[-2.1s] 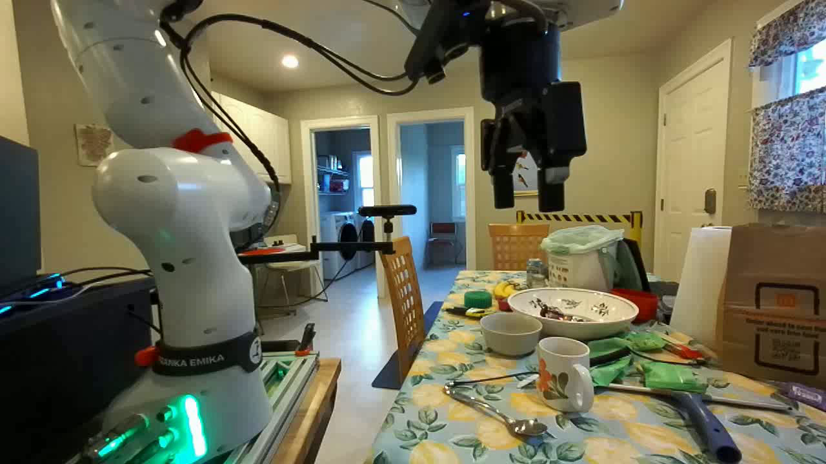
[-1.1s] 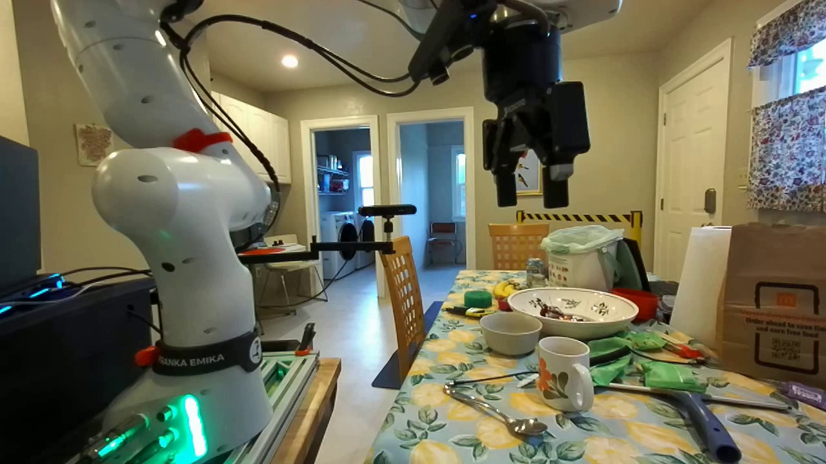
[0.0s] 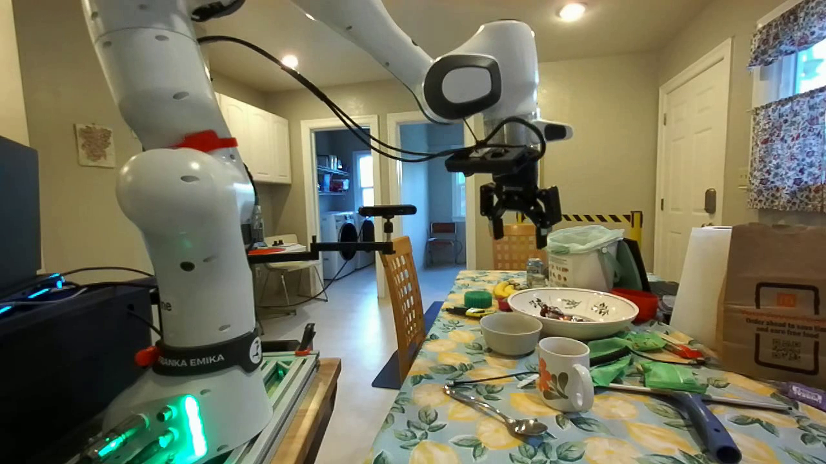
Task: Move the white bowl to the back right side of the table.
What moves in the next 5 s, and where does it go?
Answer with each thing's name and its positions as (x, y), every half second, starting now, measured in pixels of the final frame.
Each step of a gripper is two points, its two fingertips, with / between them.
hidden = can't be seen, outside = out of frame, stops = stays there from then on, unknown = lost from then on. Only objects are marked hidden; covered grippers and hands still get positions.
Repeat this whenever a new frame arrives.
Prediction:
gripper: (542, 246)/(502, 238) (526, 282)/(487, 269) (524, 284)/(486, 271) (534, 304)/(501, 287) (548, 323)/(518, 304) (533, 338)/(504, 318) (552, 341)/(522, 321) (545, 340)/(525, 327) (543, 341)/(520, 326) (537, 346)/(519, 333) (528, 342)/(525, 340)

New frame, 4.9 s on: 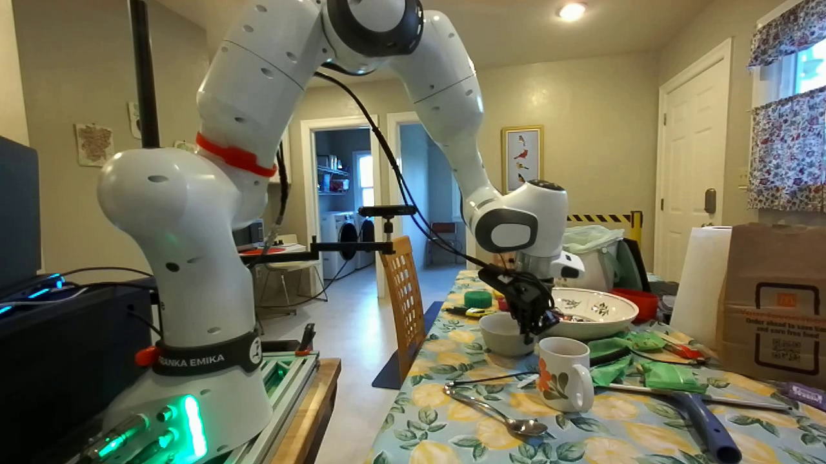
small white bowl: (511, 334) (510, 335) (527, 330) (555, 322) (583, 314) (610, 308) (623, 322) (640, 332) (653, 363) (657, 379) (659, 383)
gripper: (529, 343)/(525, 340) (531, 343)/(528, 341) (550, 338)/(548, 335) (571, 324)/(569, 322) (599, 310)/(596, 308) (628, 312)/(626, 310) (633, 328)/(631, 325) (644, 335)/(643, 332) (650, 362)/(650, 359) (651, 377)/(651, 374) (650, 390)/(650, 387)

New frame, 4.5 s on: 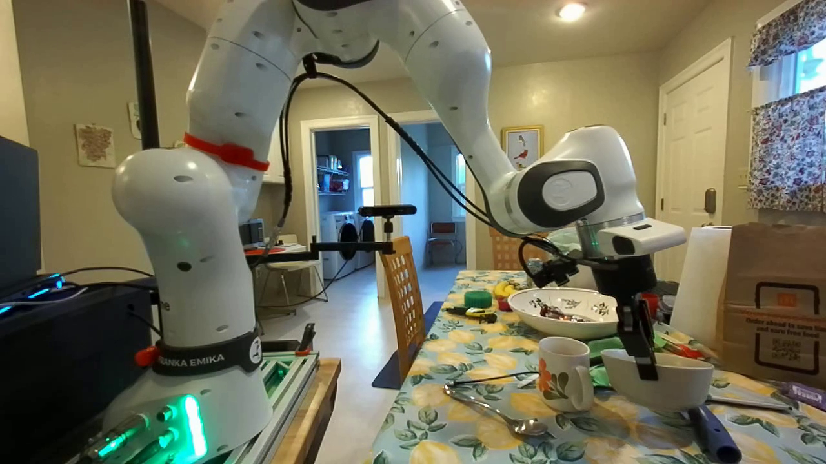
small white bowl: (657, 380) (659, 384) (660, 387) (663, 391) (683, 393) (698, 394) (697, 394) (696, 395) (695, 397) stops
blue-handled squeegee: (701, 414) (703, 413) (706, 413) (710, 413) (727, 414) (738, 414) stops
gripper: (651, 378)/(651, 375) (650, 390)/(651, 388) (654, 392)/(654, 389) (659, 393)/(659, 391) (677, 396)/(677, 393) (693, 398)/(693, 395) (689, 397)/(689, 394) (684, 404)/(685, 401) (682, 406)/(683, 402) (678, 382)/(670, 359) (660, 311)/(631, 284)

